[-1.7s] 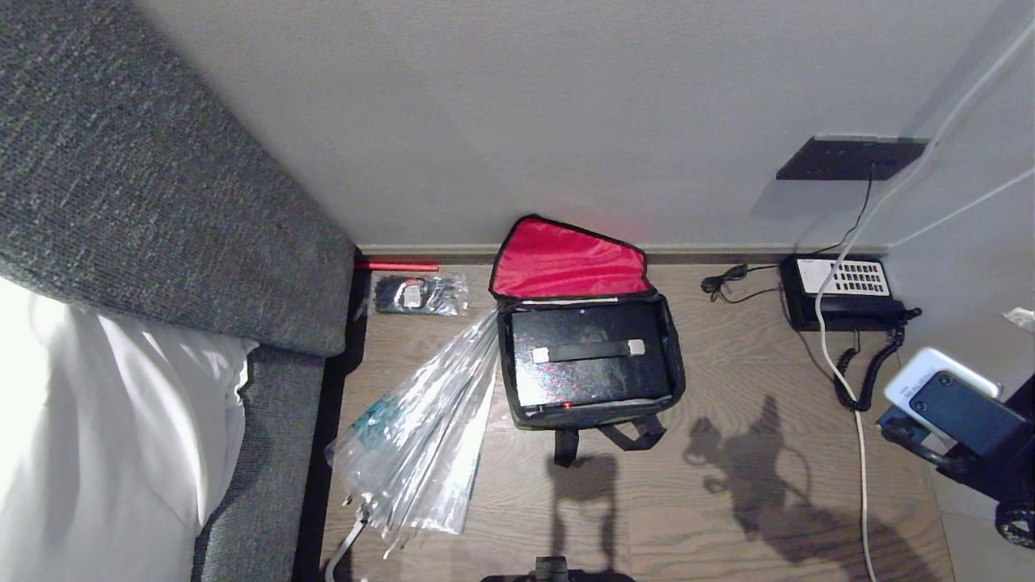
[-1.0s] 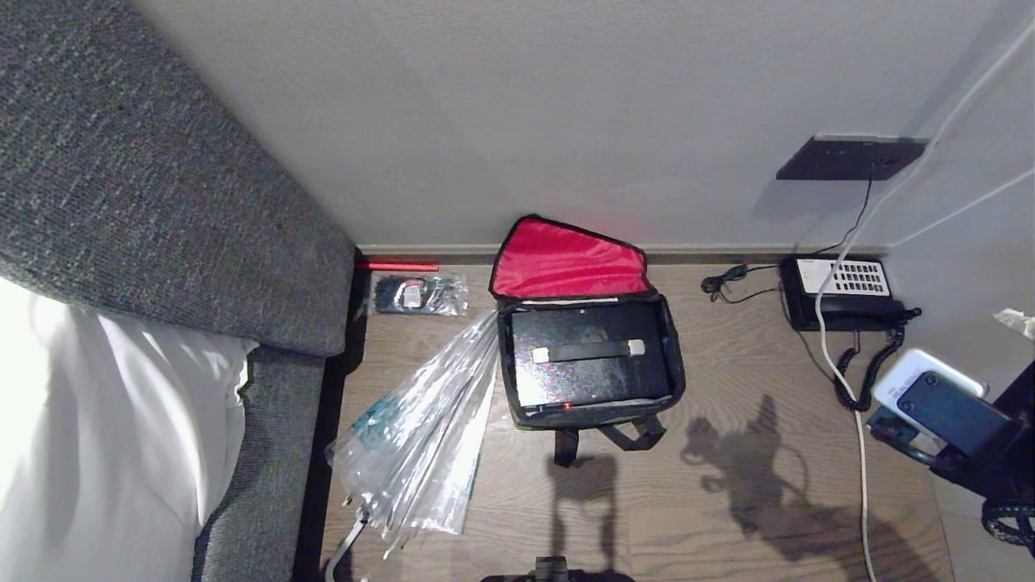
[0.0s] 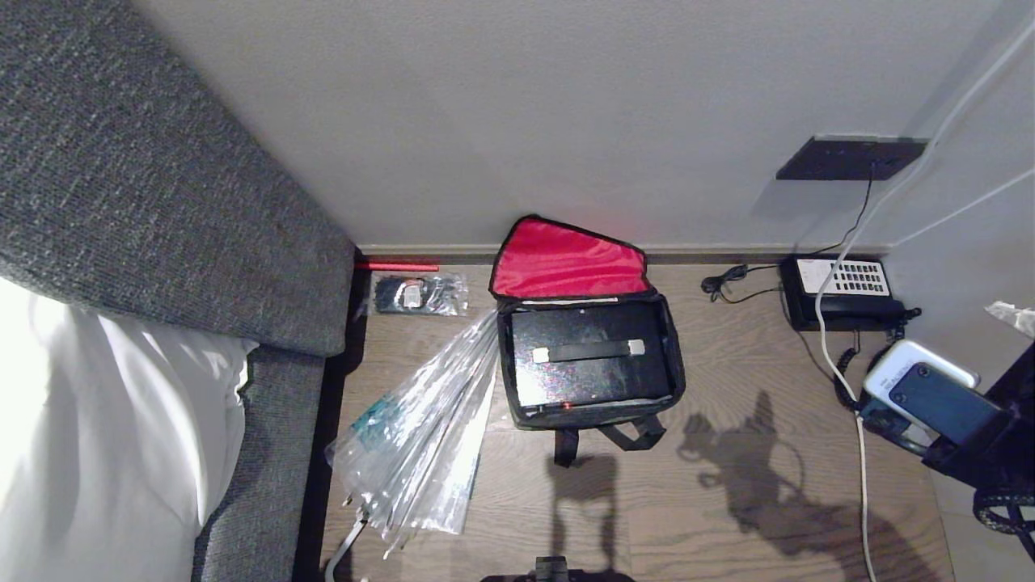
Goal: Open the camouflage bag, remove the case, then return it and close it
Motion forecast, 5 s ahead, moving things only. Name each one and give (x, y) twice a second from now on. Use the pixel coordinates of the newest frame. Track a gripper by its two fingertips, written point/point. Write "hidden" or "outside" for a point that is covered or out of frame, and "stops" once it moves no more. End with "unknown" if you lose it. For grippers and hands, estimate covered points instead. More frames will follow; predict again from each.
robot's right gripper: (896, 400)/(979, 303) (838, 386)/(911, 297) (712, 410)/(759, 332) (634, 416)/(679, 351) (607, 415)/(644, 351) (601, 398)/(630, 334) (600, 411)/(606, 345) (593, 403)/(595, 341) (585, 392)/(590, 333) (592, 377)/(596, 322) (591, 373)/(596, 321)

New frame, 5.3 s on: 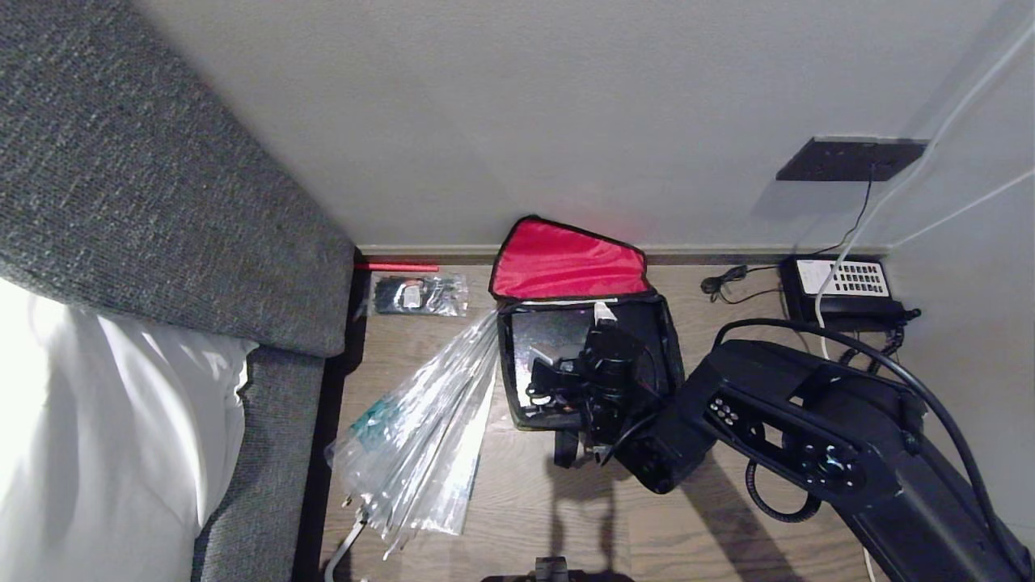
black case with handle: (589, 357) (589, 354) (587, 346) (587, 343) (587, 342) (588, 344) (596, 343) (586, 329) (585, 324) (603, 308) (635, 296)
robot's right gripper: (584, 355)/(594, 305) (584, 341)/(596, 291) (582, 327)/(597, 276) (587, 311)/(605, 264) (591, 309)/(607, 270) (597, 305)/(599, 300) (595, 305)/(597, 300) (589, 282)/(592, 277) (583, 271)/(586, 265) (599, 244)/(603, 237) (653, 231)/(657, 224)

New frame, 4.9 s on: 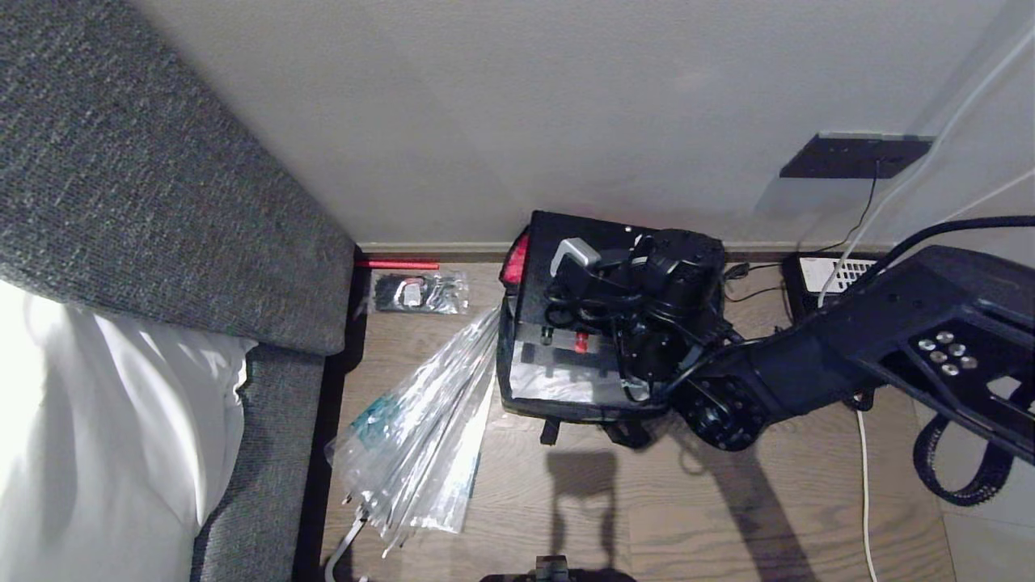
black case with handle: (618, 296) (681, 295) (744, 295) (792, 299) (787, 319) (795, 326) (804, 324) (795, 346) (786, 359) (779, 369) (773, 378)
robot's right gripper: (630, 236)/(634, 229) (721, 224)/(726, 217) (801, 228)/(808, 220) (847, 249)/(854, 242) (843, 283)/(850, 277) (859, 286)/(866, 281) (878, 282)/(886, 276) (850, 311)/(857, 306) (827, 332)/(833, 328) (813, 346)/(819, 341) (804, 372)/(825, 354)

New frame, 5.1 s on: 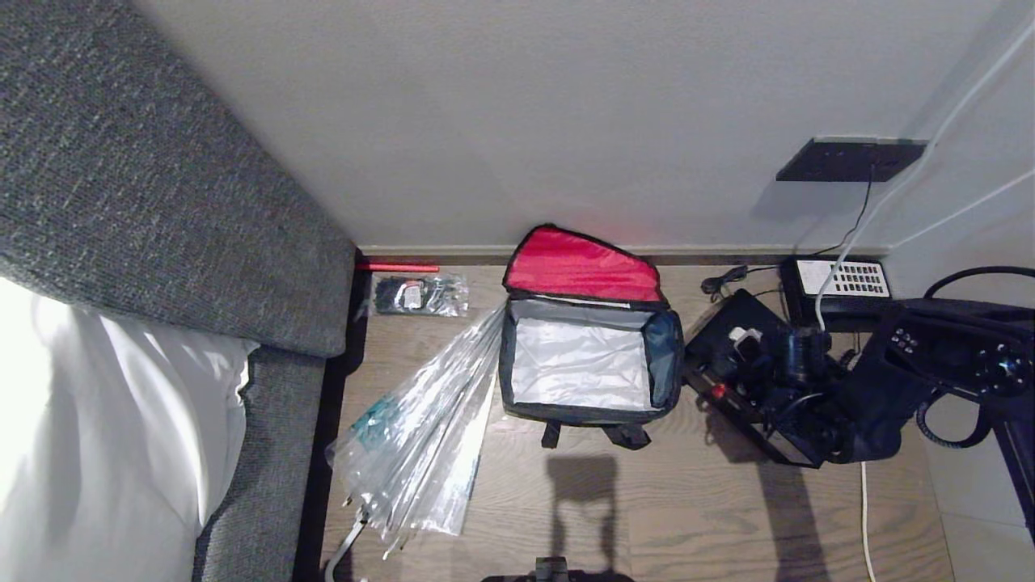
robot's right gripper: (801, 383)/(826, 362) (780, 431)/(811, 388) (877, 394)/(878, 392) outside outside outside outside outside outside outside outside

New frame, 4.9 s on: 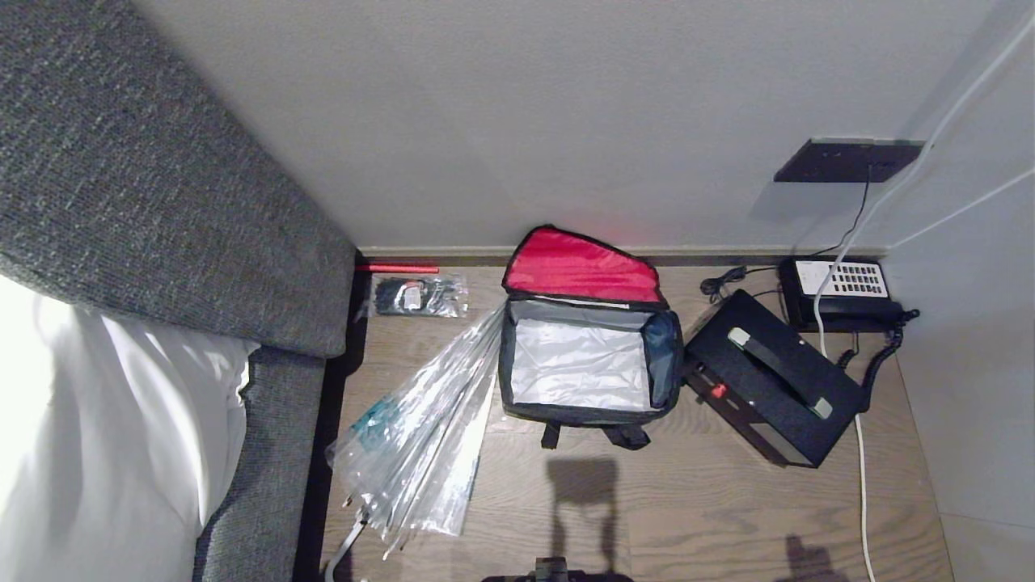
robot's right gripper: outside outside outside outside (973, 474)/(975, 474) (881, 456)/(882, 456) (800, 407)/(801, 407) (766, 374)/(768, 373) (754, 376)/(789, 354) (760, 376)/(803, 336) (784, 362)/(829, 319)

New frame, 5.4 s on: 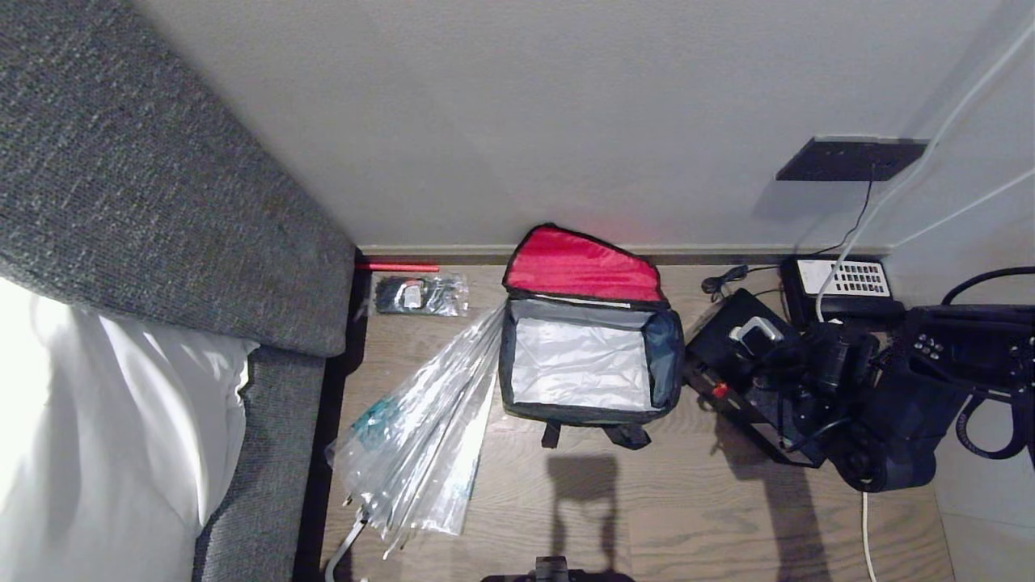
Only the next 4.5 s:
black case with handle: (773, 378) (773, 378) (773, 378) (773, 378) (777, 373) (782, 367) stops
robot's right gripper: (782, 364)/(830, 321) (762, 374)/(816, 337) (754, 365)/(807, 330) (763, 361)/(815, 326) (777, 344)/(828, 310) (800, 335)/(851, 299) (814, 337)/(844, 315) (826, 334)/(831, 331) (822, 329)/(827, 325) (836, 321)/(841, 316)

